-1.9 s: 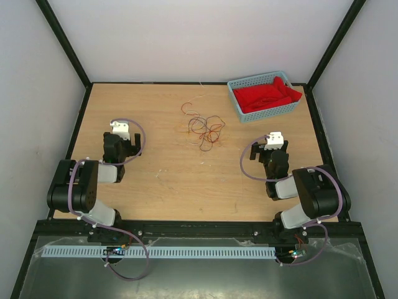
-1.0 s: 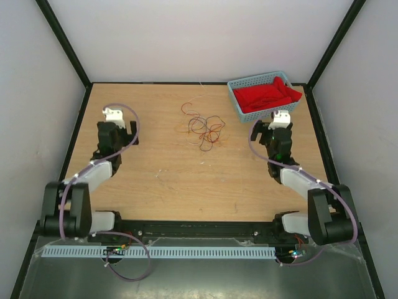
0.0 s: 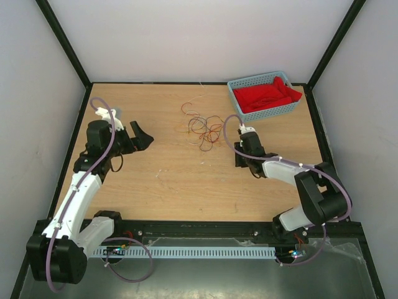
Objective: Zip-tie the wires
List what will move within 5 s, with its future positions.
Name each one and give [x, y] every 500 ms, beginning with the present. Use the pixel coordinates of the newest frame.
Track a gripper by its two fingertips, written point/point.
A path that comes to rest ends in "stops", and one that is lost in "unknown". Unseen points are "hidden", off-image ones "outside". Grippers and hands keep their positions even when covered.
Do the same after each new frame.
white zip tie: hidden hidden [182, 107] [170, 119] [160, 127] stops
robot's left gripper: [134, 141]/[152, 138] [133, 143]/[151, 139] [131, 141]/[149, 138] [129, 142]/[148, 139] [130, 143]/[149, 140] [131, 143]/[149, 140] [131, 143]/[150, 140] [131, 144]/[150, 140] [131, 144]/[150, 140] [132, 144]/[150, 140] [145, 120]/[156, 110]
robot's right gripper: [236, 160]/[243, 159] [238, 156]/[238, 156] [214, 121]/[214, 121] [160, 98]/[160, 98] [162, 112]/[175, 108] [196, 115]/[212, 111] [187, 125]/[202, 122] [181, 117]/[193, 117] [186, 111]/[189, 111] [187, 107]/[187, 107] [186, 99]/[186, 99]

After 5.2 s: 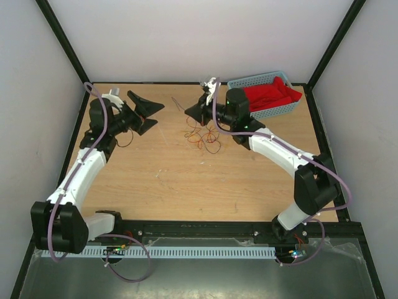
dark purple wire: [199, 128] [197, 128] [193, 127] [188, 120] [185, 112] [187, 109] [198, 115] [202, 117] stops
robot's left gripper: [157, 121]/[163, 106] [173, 119]/[176, 109] [178, 102]/[178, 102] [177, 82]/[177, 82] [175, 81]/[175, 81] [131, 80]/[132, 80] [102, 91]/[102, 91] [108, 110]/[109, 106] [114, 125]/[119, 116] [118, 126]/[123, 118] [120, 125]/[126, 118]
robot's right gripper: [186, 110]/[186, 110] [180, 120]/[180, 120] [184, 128]/[187, 121] [188, 140]/[198, 124] [180, 125]/[182, 122] [190, 74]/[190, 74] [208, 72]/[212, 70] [209, 77]/[212, 76] [196, 103]/[206, 100] [195, 101]/[204, 98] [201, 105]/[201, 105]

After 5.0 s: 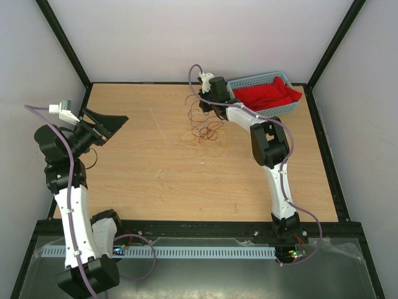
dark purple wire: [202, 117] [200, 101] [203, 91] [210, 87] [210, 86] [216, 87] [200, 108] [183, 130] [171, 150] [181, 159] [181, 161]
white wire: [197, 130] [196, 127] [196, 126] [196, 126] [195, 125] [195, 123] stops
robot's left gripper: [121, 125]/[127, 117] [155, 102]/[170, 109] [191, 96]/[208, 105] [188, 93]/[201, 99] [179, 90]/[188, 93] [176, 90]/[176, 90] [145, 71]/[146, 71] [121, 112]/[121, 112] [116, 146]/[116, 147] [148, 159]/[148, 159] [139, 161]/[141, 162]
robot's right gripper: [201, 104]/[201, 104] [201, 55]/[201, 55] [201, 64]/[201, 64] [218, 55]/[218, 55] [228, 54]/[228, 54] [248, 49]/[248, 49] [263, 58]/[263, 58] [236, 110]/[236, 110] [235, 136]/[235, 136] [257, 140]/[257, 140] [252, 156]/[252, 156]

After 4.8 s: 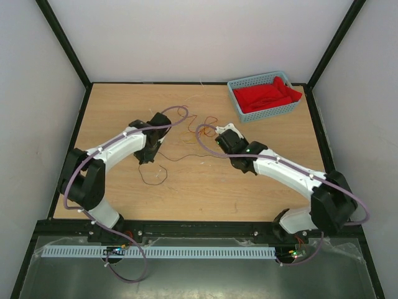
dark purple wire: [181, 161] [182, 161] [200, 159] [210, 161] [215, 162] [211, 162] [202, 162] [199, 161] [200, 160] [197, 154] [201, 153]
robot's left gripper: [142, 162]/[143, 162] [124, 163]/[127, 164] [127, 157]/[138, 159] [151, 158]/[165, 163] [158, 152]/[172, 155] [164, 152]/[166, 152] [139, 163]/[139, 163] [138, 161]/[138, 161] [136, 160]/[137, 160] [123, 160]/[124, 160] [109, 161]/[109, 160]
robot's right gripper: [251, 154]/[251, 154] [257, 155]/[257, 155] [253, 158]/[256, 156] [243, 159]/[256, 152] [248, 149]/[263, 145] [247, 149]/[261, 145] [248, 156]/[262, 152] [249, 161]/[259, 158] [250, 153]/[252, 153] [270, 146]/[270, 146] [300, 148]/[300, 148]

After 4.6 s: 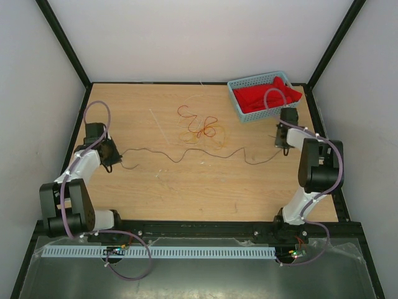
yellow wire: [203, 135] [203, 135] [203, 135] [203, 135] [203, 135] [203, 133] [206, 127] [215, 87] [217, 56] [208, 57] [209, 65]
red wire: [198, 123] [198, 123] [198, 123] [198, 123] [198, 123] [198, 123] [198, 122] [204, 115] [209, 113] [211, 119] [211, 121]
robot's left gripper: [120, 160]/[120, 160] [106, 161]/[106, 161] [109, 160]/[109, 159] [109, 160]/[116, 155] [100, 147]/[118, 136] [109, 130]/[126, 123] [115, 127]/[131, 122] [125, 110]/[142, 110] [142, 99]/[157, 100] [163, 96]/[178, 98] [169, 82]/[182, 80]
robot's right gripper: [283, 147]/[283, 147] [306, 147]/[306, 147] [309, 145]/[309, 145] [289, 130]/[301, 133] [229, 124]/[241, 122] [222, 131]/[230, 129] [226, 126]/[226, 126] [231, 49]/[231, 49] [227, 17]/[227, 17] [220, 27]/[220, 27] [221, 35]/[221, 35]

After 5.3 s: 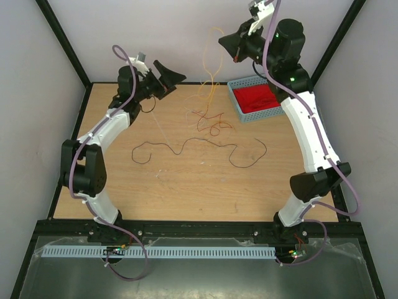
yellow wire: [211, 70] [210, 70] [209, 75] [201, 83] [194, 86] [188, 94] [173, 103] [177, 94] [180, 90] [167, 124] [164, 133]
robot's left gripper: [176, 87]/[185, 77] [196, 90]/[199, 86] [192, 85]/[192, 85] [170, 80]/[170, 79] [156, 82]/[156, 82] [147, 80]/[147, 80] [132, 79]/[132, 79] [136, 91]/[136, 91] [146, 100]/[146, 99] [140, 125]/[140, 125] [126, 133]/[126, 133]
robot's right gripper: [221, 39]/[221, 39] [221, 40]/[221, 40] [224, 48]/[224, 48] [223, 69]/[223, 69] [222, 76]/[222, 76] [214, 93]/[214, 93] [198, 114]/[198, 114] [217, 94]/[217, 94] [219, 73]/[219, 73] [191, 115]/[191, 115] [176, 114]/[186, 105]

